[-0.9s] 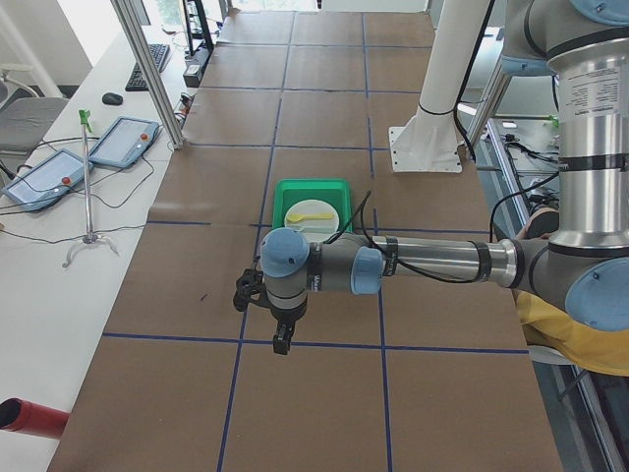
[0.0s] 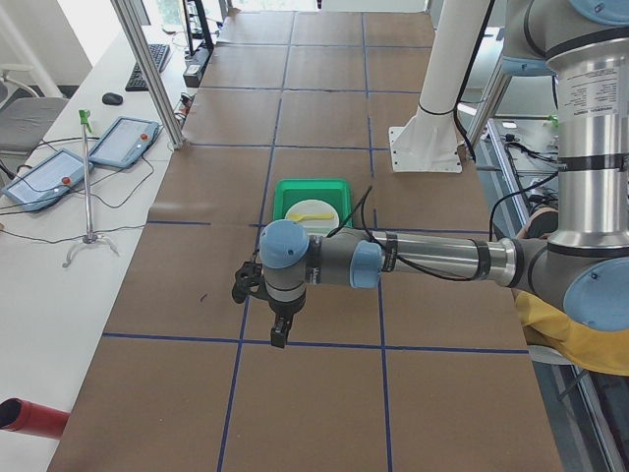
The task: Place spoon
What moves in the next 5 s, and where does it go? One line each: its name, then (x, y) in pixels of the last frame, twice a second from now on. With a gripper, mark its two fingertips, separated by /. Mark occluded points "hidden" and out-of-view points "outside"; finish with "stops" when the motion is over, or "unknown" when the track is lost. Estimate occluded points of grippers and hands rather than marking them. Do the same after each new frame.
yellow plastic spoon: (308, 216) hidden hidden (308, 216) (308, 216) (308, 216) (308, 216) (307, 213) (303, 198) stops
black robot gripper: (277, 347)/(278, 344) (279, 288)/(280, 285) (289, 243)/(290, 240) (301, 223)/(302, 219) (307, 221)/(308, 216) (311, 219)/(311, 215) (311, 219)/(311, 215) (310, 216)/(310, 213) (307, 199)/(307, 196) stops

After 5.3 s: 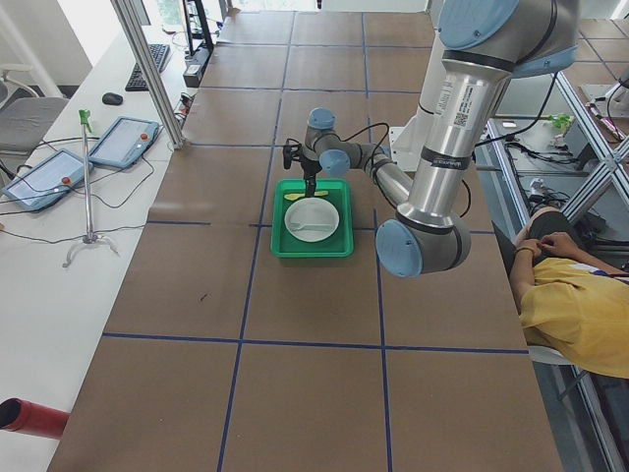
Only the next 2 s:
black robot gripper: (310, 197)/(310, 193) (281, 232)/(282, 228) (253, 266)/(254, 263) (270, 316)/(271, 313) (287, 366)/(288, 363)

